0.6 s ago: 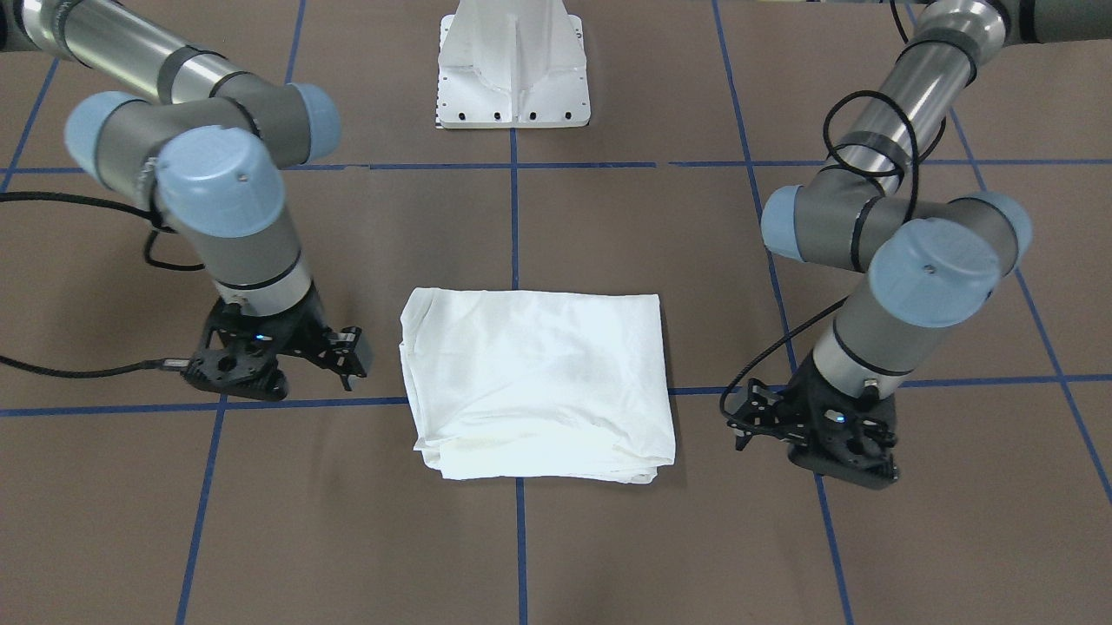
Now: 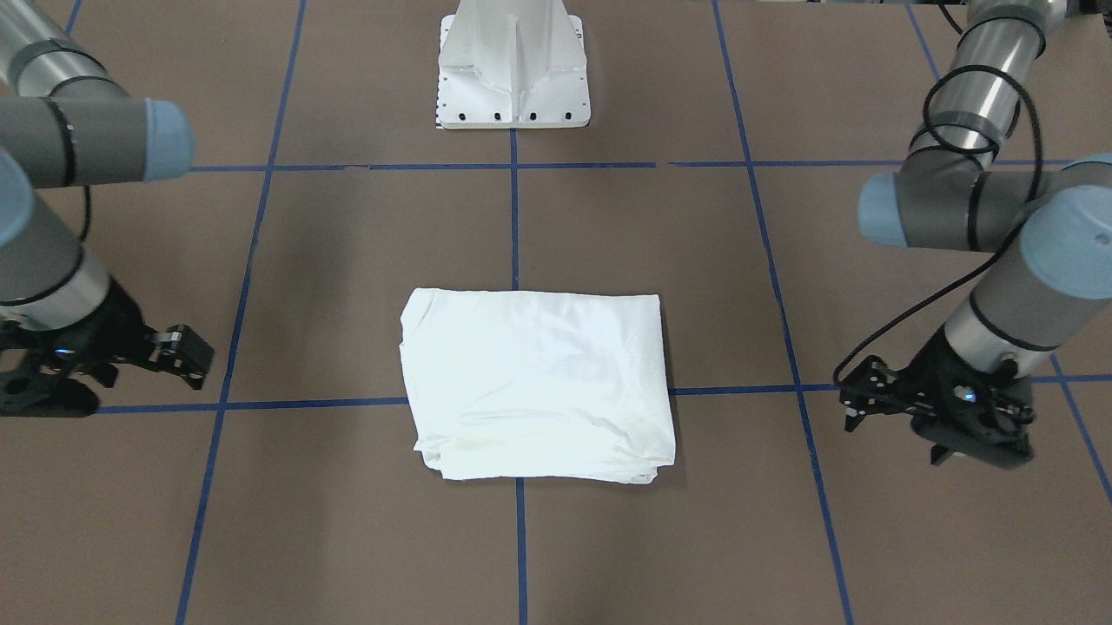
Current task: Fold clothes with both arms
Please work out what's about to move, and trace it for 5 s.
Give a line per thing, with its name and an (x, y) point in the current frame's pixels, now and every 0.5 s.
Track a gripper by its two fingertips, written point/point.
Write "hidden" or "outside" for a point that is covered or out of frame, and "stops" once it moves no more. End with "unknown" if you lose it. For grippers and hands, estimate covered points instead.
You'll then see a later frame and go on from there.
robot's left gripper: (1006, 444)/(925, 410) outside/(1069, 345) outside outside outside outside outside stops
robot's right gripper: (102, 367)/(16, 371) outside outside outside stops

